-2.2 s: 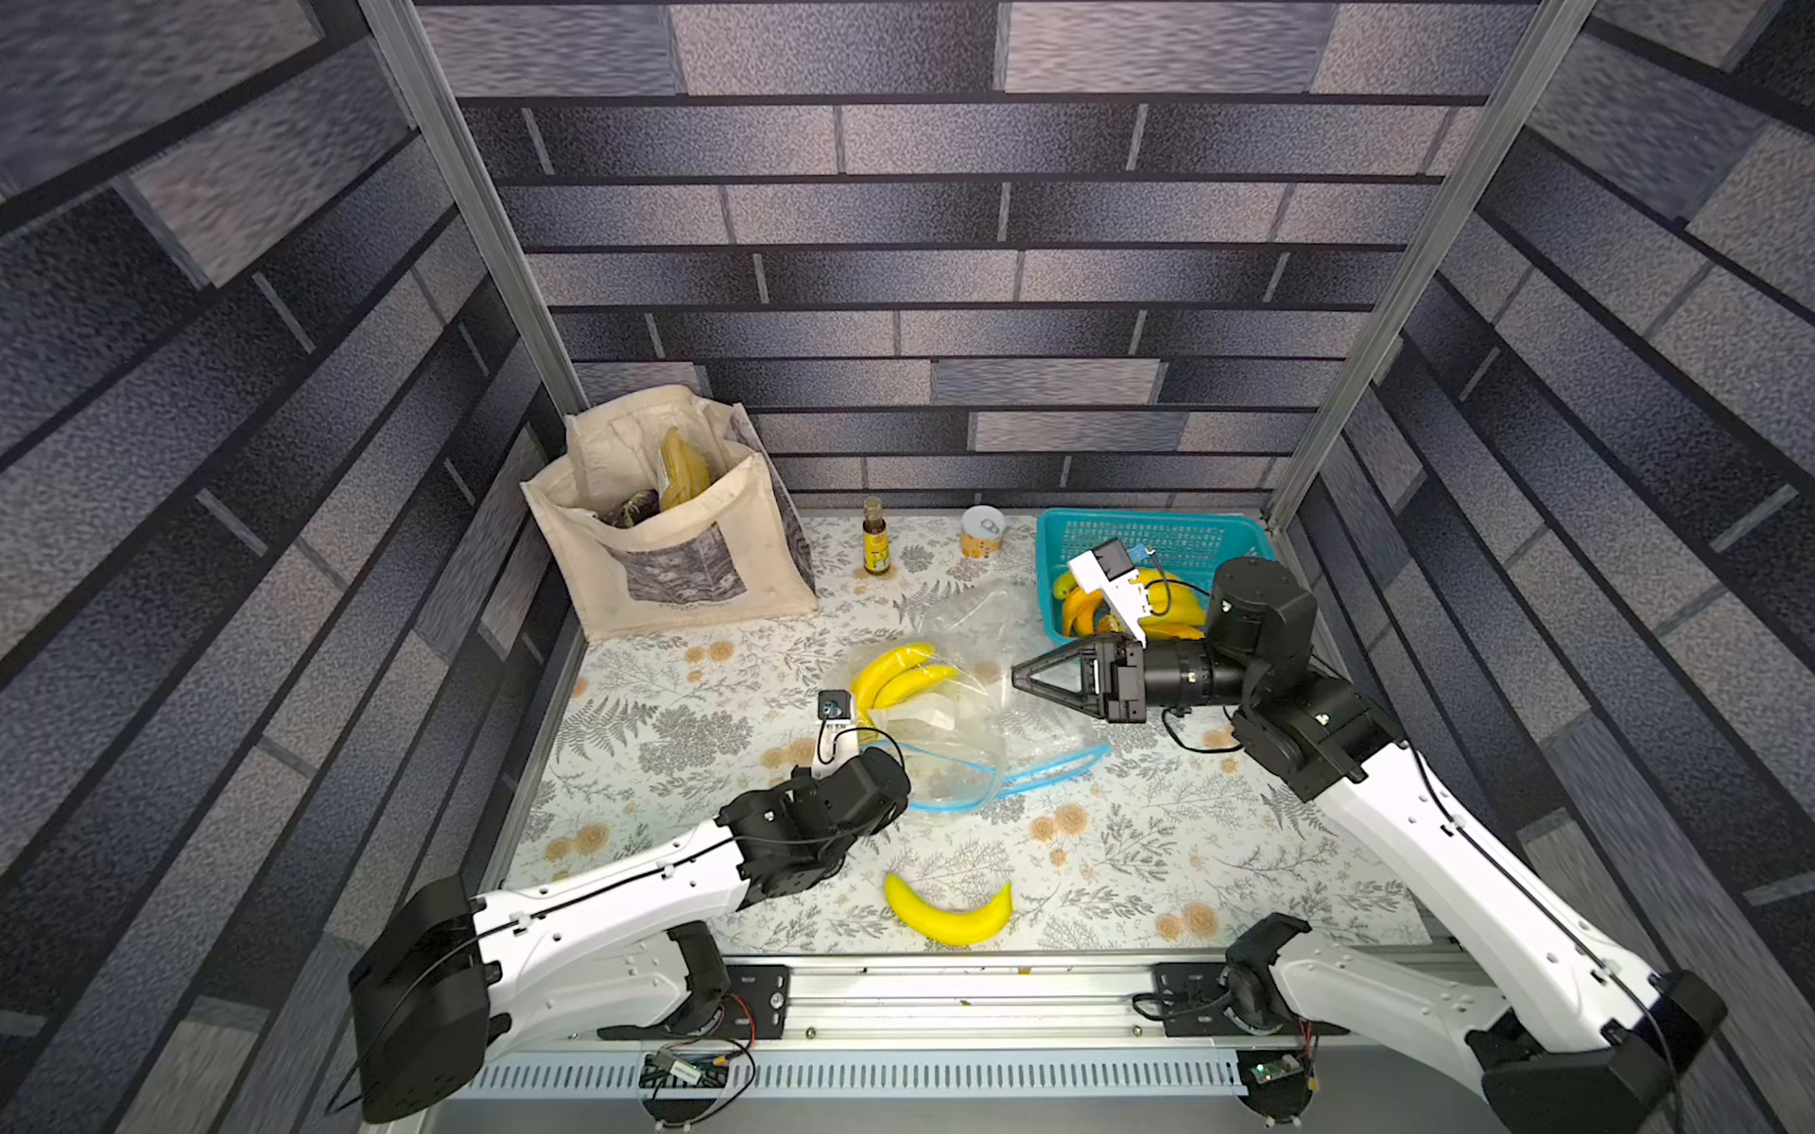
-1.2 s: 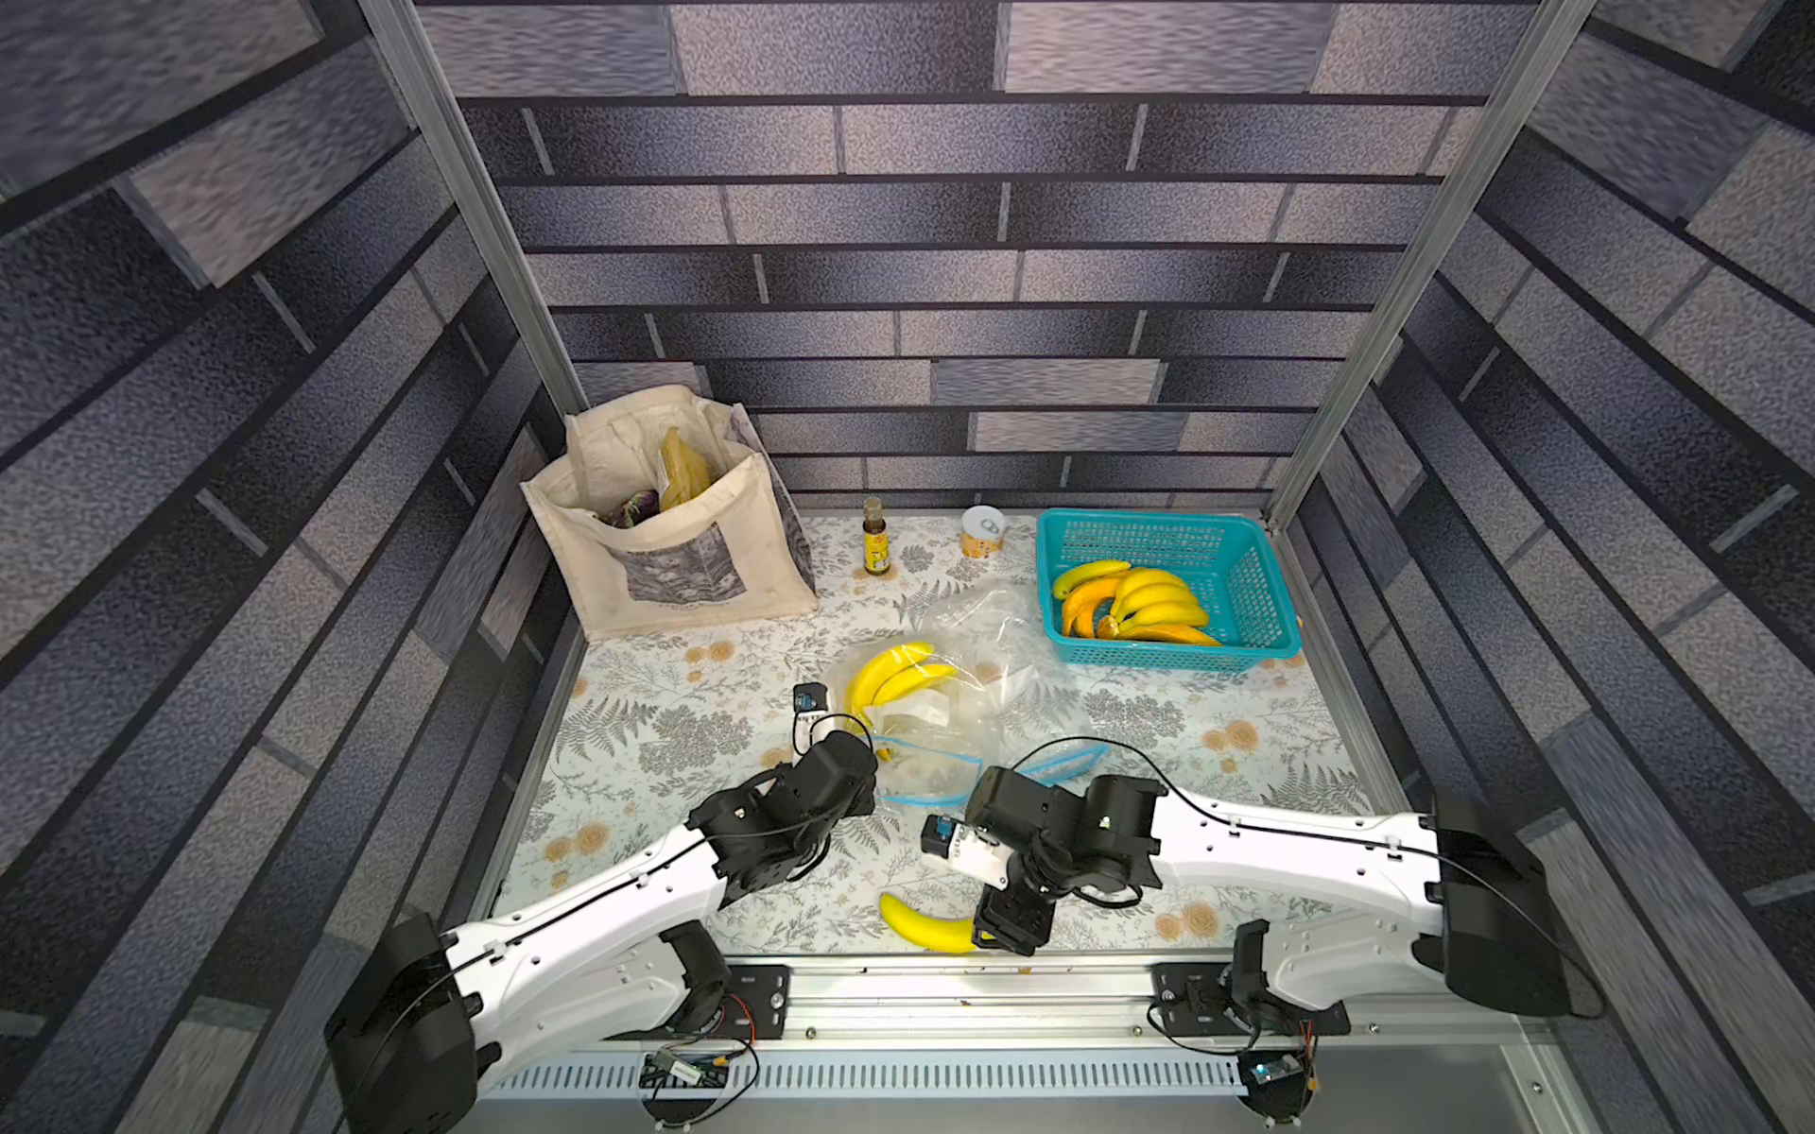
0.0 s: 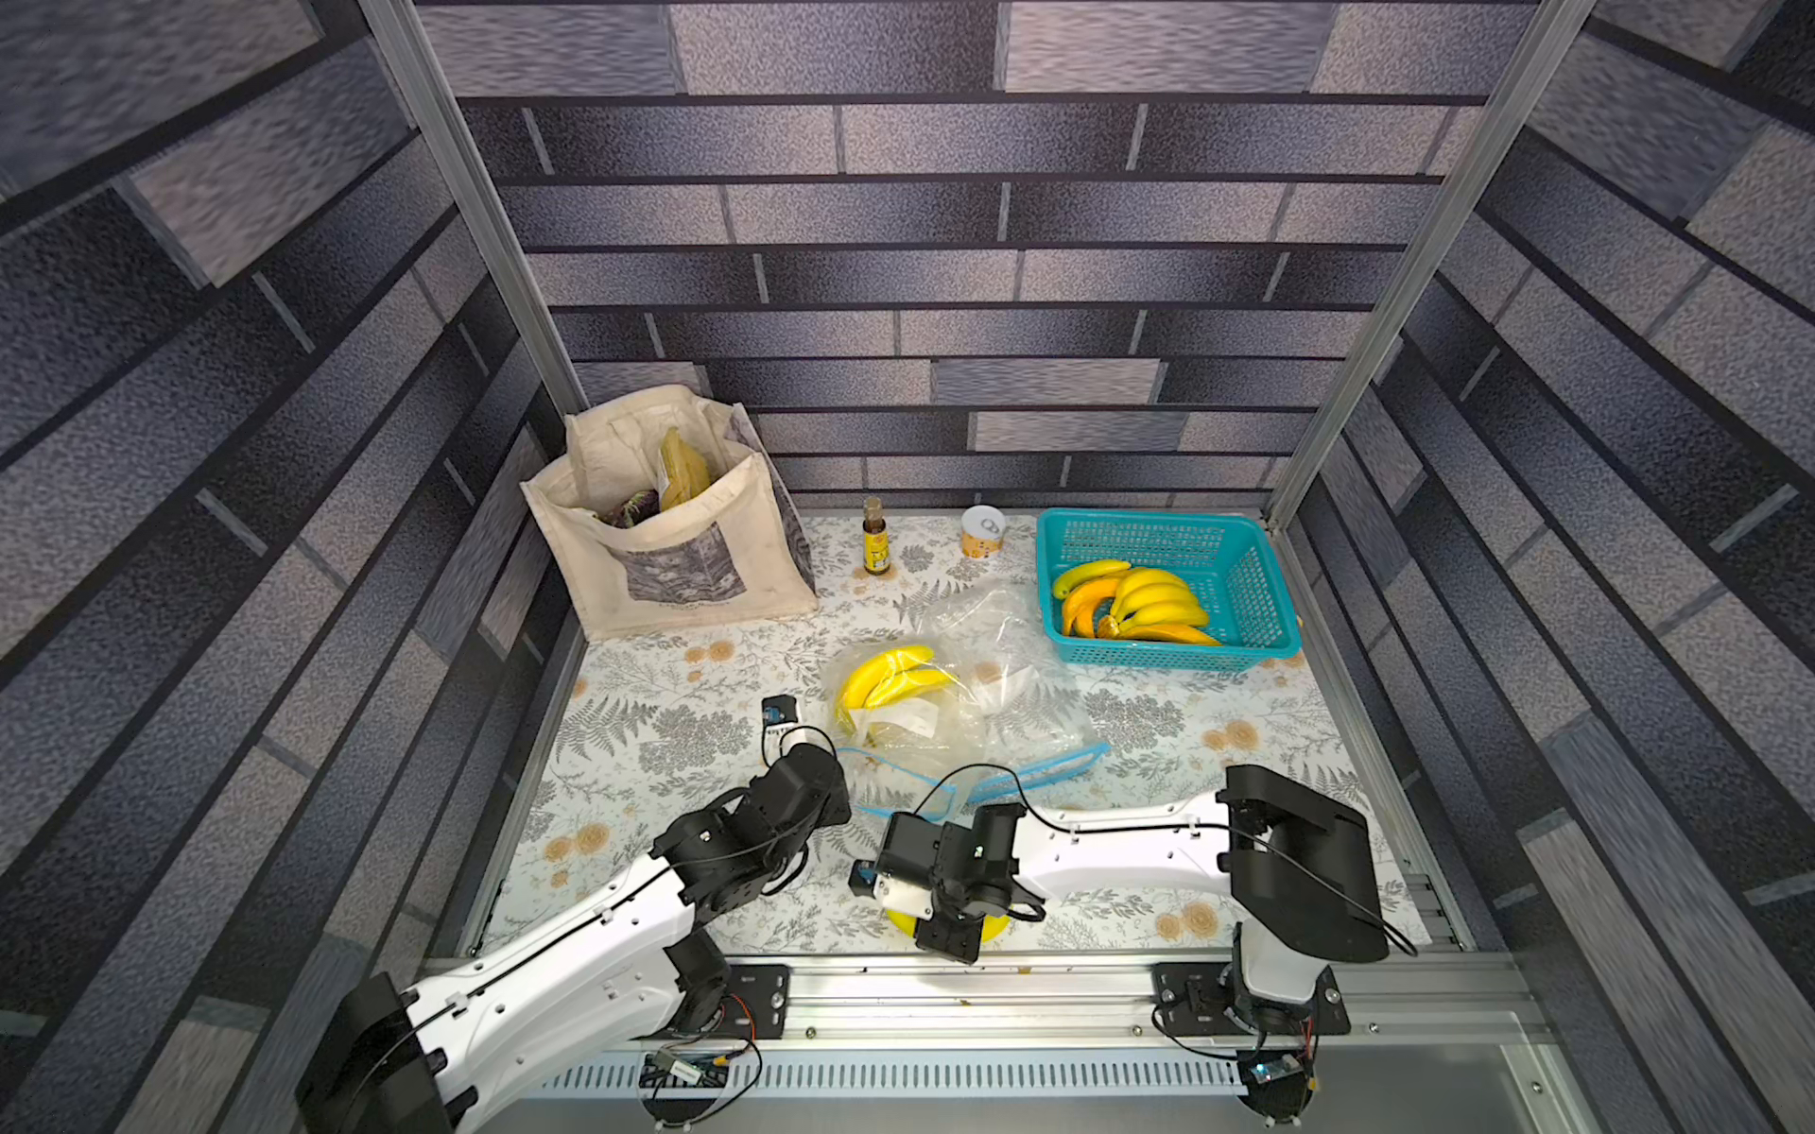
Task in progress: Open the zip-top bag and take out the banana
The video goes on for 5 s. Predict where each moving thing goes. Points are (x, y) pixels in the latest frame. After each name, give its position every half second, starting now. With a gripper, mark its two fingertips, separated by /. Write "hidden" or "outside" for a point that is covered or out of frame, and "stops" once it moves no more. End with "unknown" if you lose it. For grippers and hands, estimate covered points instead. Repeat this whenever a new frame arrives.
single yellow banana: (944, 924) (1037, 740) (1084, 607) (1070, 585) (1066, 604) stops
robot's left gripper: (822, 765)/(832, 763) (830, 770)/(840, 769) (858, 760)/(867, 759) (867, 758)/(876, 758) (877, 753)/(886, 752) (883, 754)/(892, 754) (884, 752)/(893, 751) (881, 753)/(892, 753) (890, 754)/(901, 754) (883, 761)/(892, 760) (875, 758)/(884, 756)
robot's right gripper: (931, 945)/(936, 921) (993, 829)/(1004, 806) (1087, 563)/(1106, 560) (1055, 566)/(1088, 566) (1026, 687)/(1066, 669) (960, 785)/(994, 759) (912, 765)/(943, 744) (926, 807)/(957, 781) (911, 781)/(947, 755) (892, 778)/(925, 757) (878, 765)/(913, 743)

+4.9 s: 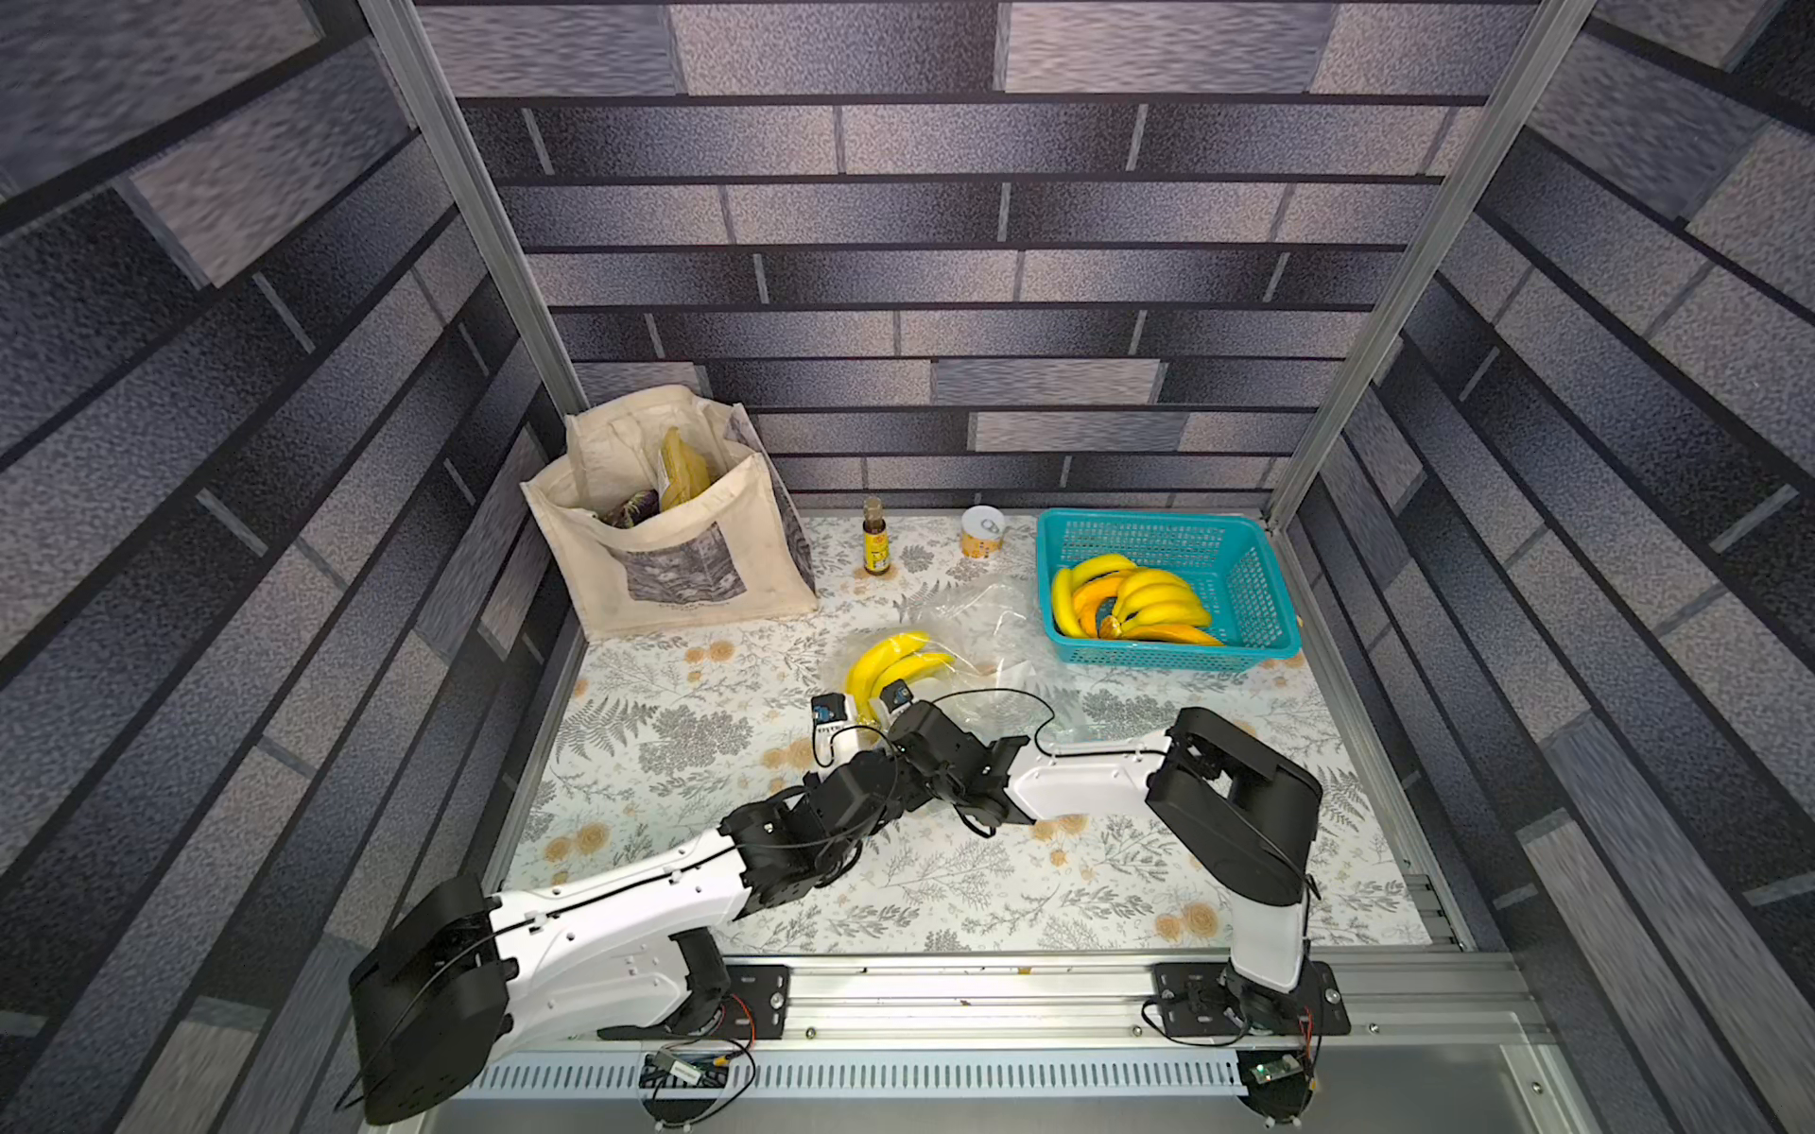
bunch of yellow bananas: (896, 672) (888, 666) (886, 662) (888, 657) (893, 651) (898, 645) (900, 640) (902, 636) (908, 637) (934, 655) (943, 670)
robot's left gripper: (877, 758)/(886, 757) (863, 764)/(874, 762) (783, 762)/(840, 746) (755, 734)/(797, 708) (805, 675)/(840, 655) (834, 664)/(862, 651) (845, 664)/(871, 653) (849, 678)/(876, 668) (856, 685)/(878, 678) (891, 683)/(901, 680) (886, 692)/(901, 689)
robot's right gripper: (881, 767)/(916, 746) (867, 755)/(897, 735) (870, 747)/(899, 729) (887, 746)/(917, 727) (877, 727)/(908, 709) (860, 706)/(890, 691) (877, 715)/(900, 703) (869, 696)/(890, 684) (882, 708)/(889, 703) (912, 722)/(919, 718) (921, 737)/(927, 733)

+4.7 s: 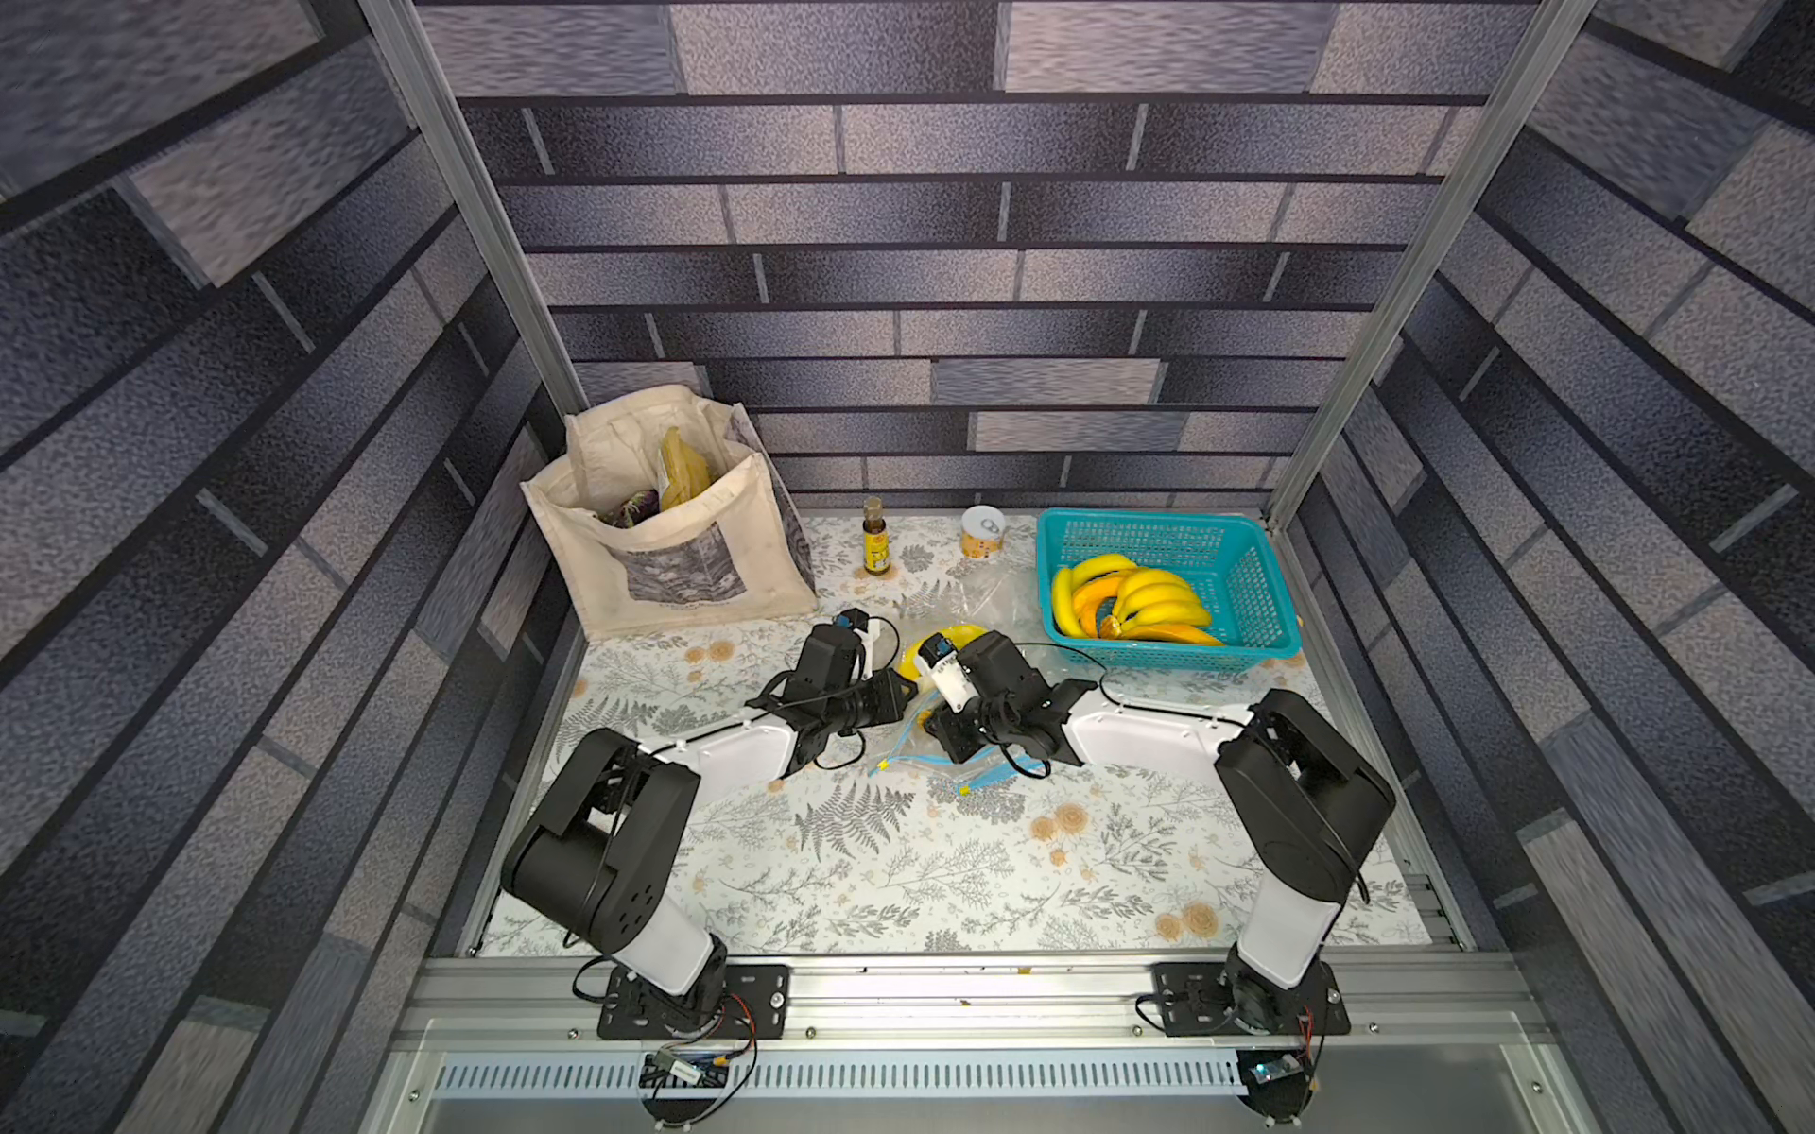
bunch of yellow bananas: (944, 663) (942, 675) (923, 706) (902, 734) (896, 771) (900, 768) (894, 733) (880, 727) (889, 729) (915, 726) (907, 729)
clear zip-top bag with blue zipper: (942, 695) (936, 700) (922, 718) (906, 736) (896, 752) (901, 742) (897, 717) stops
robot's left gripper: (899, 688)/(909, 686) (889, 690)/(894, 688) (833, 683)/(833, 683) (818, 687)/(819, 687) (797, 708)/(799, 708) (802, 709)/(804, 708) (803, 708)/(807, 707) (780, 709)/(785, 708) (774, 709)/(778, 708) (699, 703)/(739, 686) (719, 714)/(765, 686)
robot's right gripper: (924, 731)/(930, 726) (918, 740)/(924, 735) (925, 783)/(931, 776) (914, 800)/(918, 795) (905, 825)/(908, 820) (918, 818)/(921, 813) (931, 756)/(935, 752) (890, 730)/(893, 728) (947, 767)/(945, 762) (966, 754)/(963, 749) (955, 754)/(954, 749)

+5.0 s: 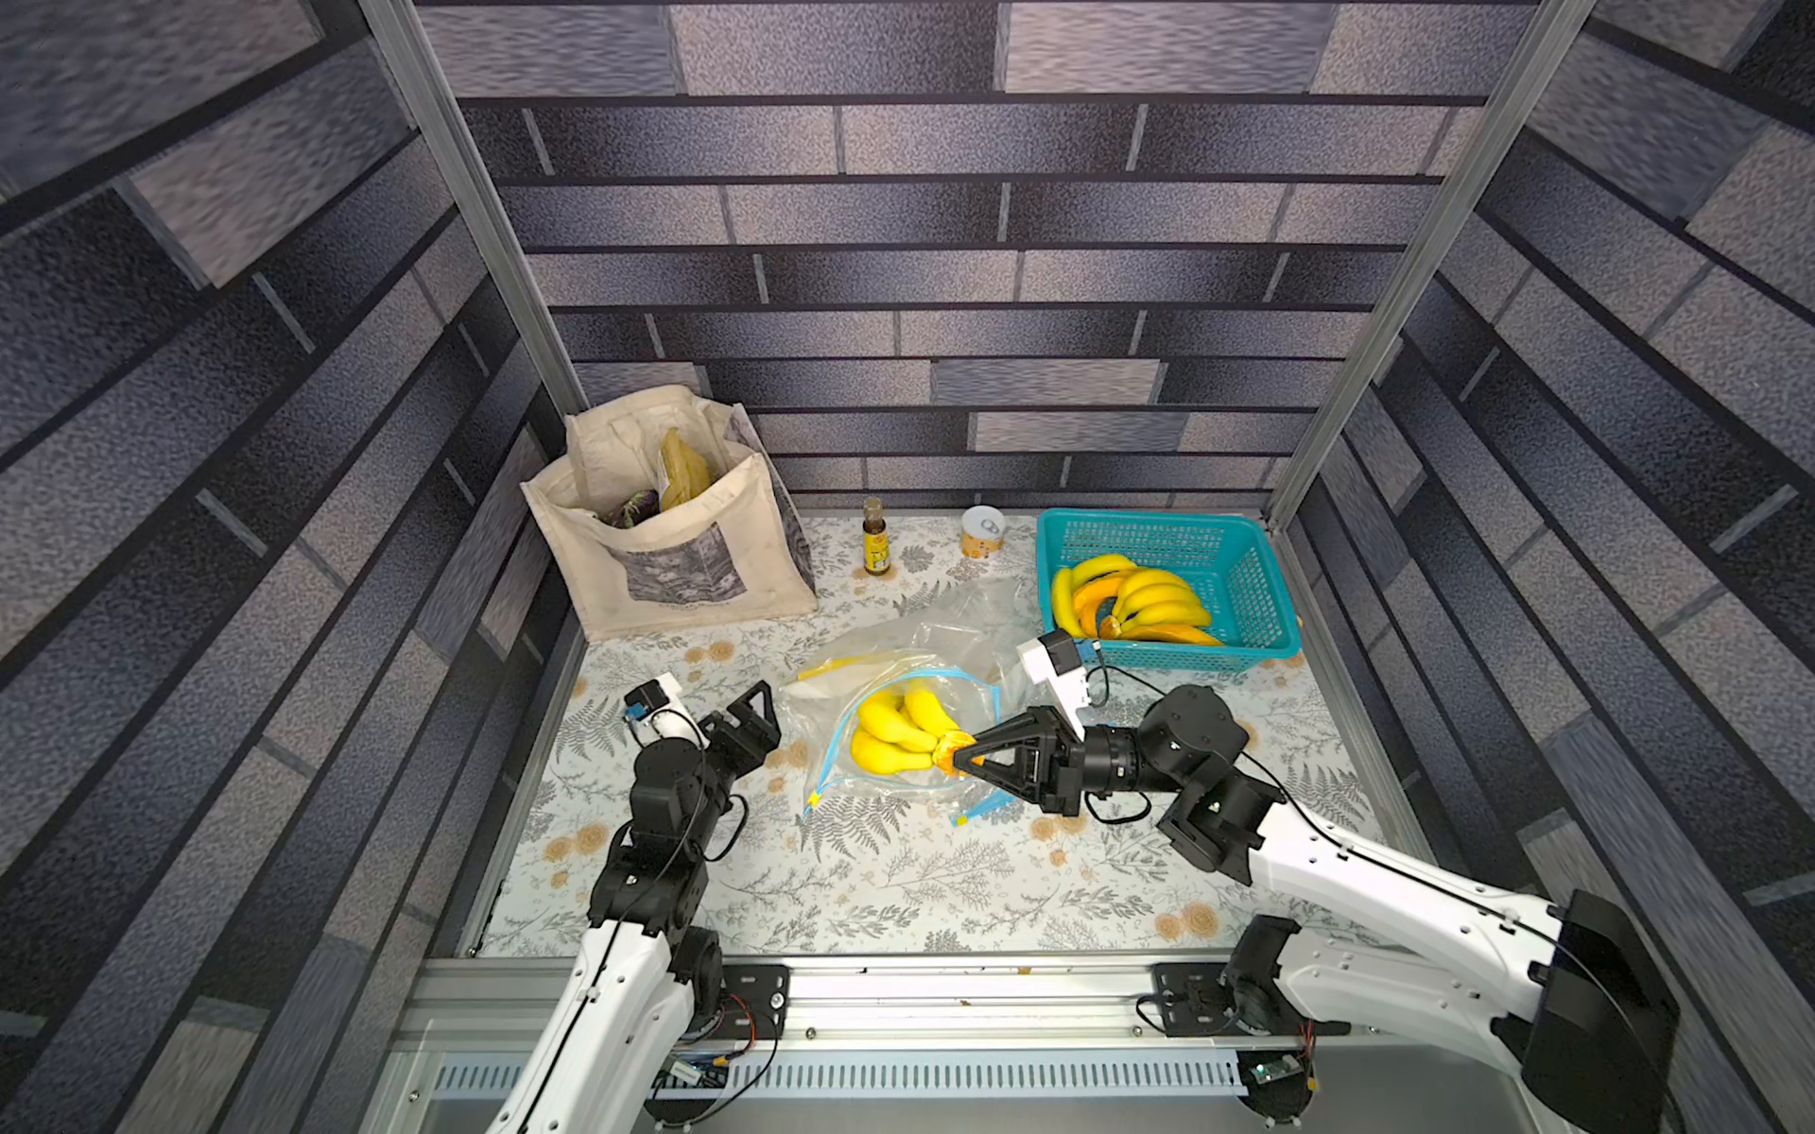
bunch of yellow bananas: (907, 729) (917, 721) (909, 715) (898, 703) (894, 696) (900, 708) (1007, 573) (1079, 583) (1103, 585) stops
clear zip-top bag with blue zipper: (890, 709) (901, 699) (894, 692) (889, 683) (883, 676) (857, 704) (848, 720) (848, 726) stops
robot's left gripper: (719, 714)/(765, 686) (733, 716)/(751, 667) (775, 696)/(793, 648) (793, 686)/(807, 653) (798, 657)/(798, 656) (760, 682)/(760, 682) (756, 689)/(756, 688) (751, 693)/(751, 693) (746, 705)/(746, 705) stops
robot's right gripper: (955, 754)/(954, 749) (965, 739)/(964, 734) (953, 739)/(952, 734) (944, 726)/(943, 720) (941, 716)/(940, 711) (940, 746)/(936, 741) (1035, 646)/(1038, 637) (1070, 604)/(1076, 603) (1090, 600)/(1096, 599) (1083, 596)/(1130, 587) (1121, 678)/(1186, 671)

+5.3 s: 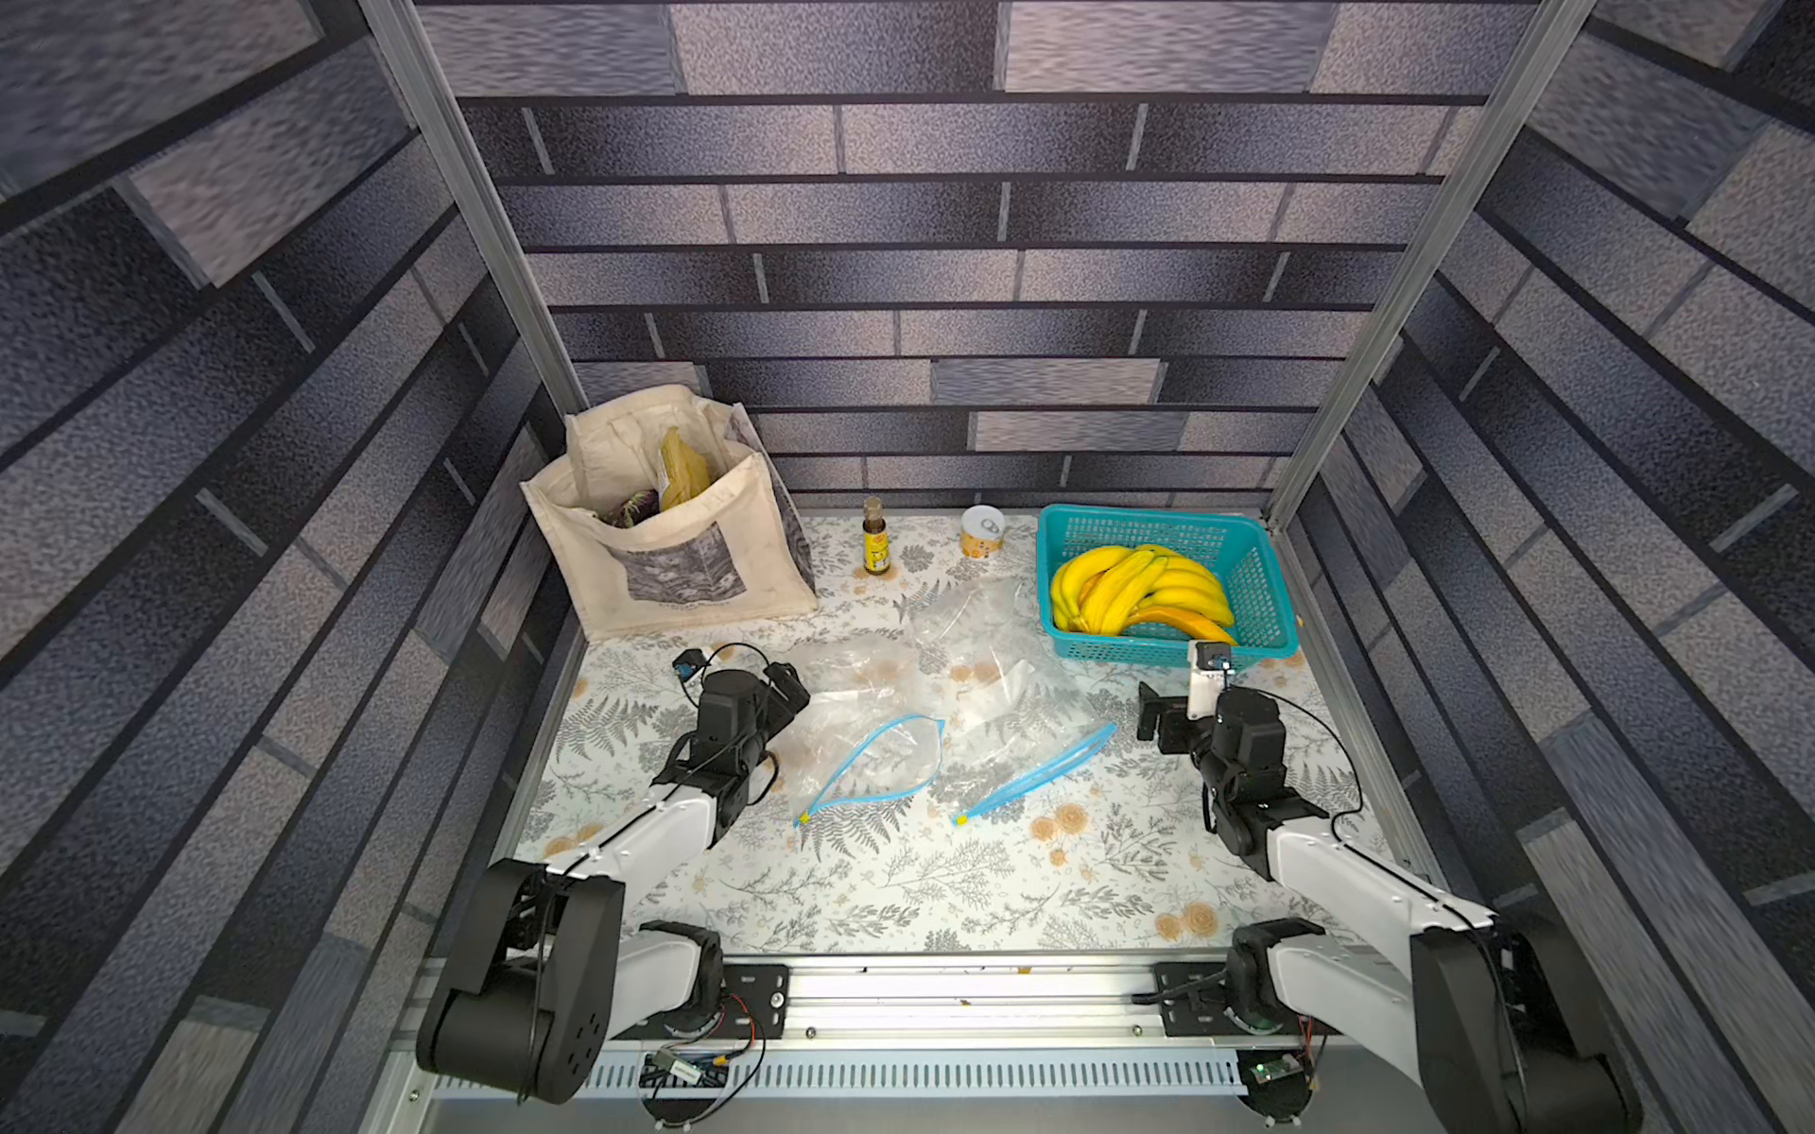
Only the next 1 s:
robot's left gripper: (744, 710)/(792, 669) (721, 698)/(792, 681) (675, 699)/(744, 687)

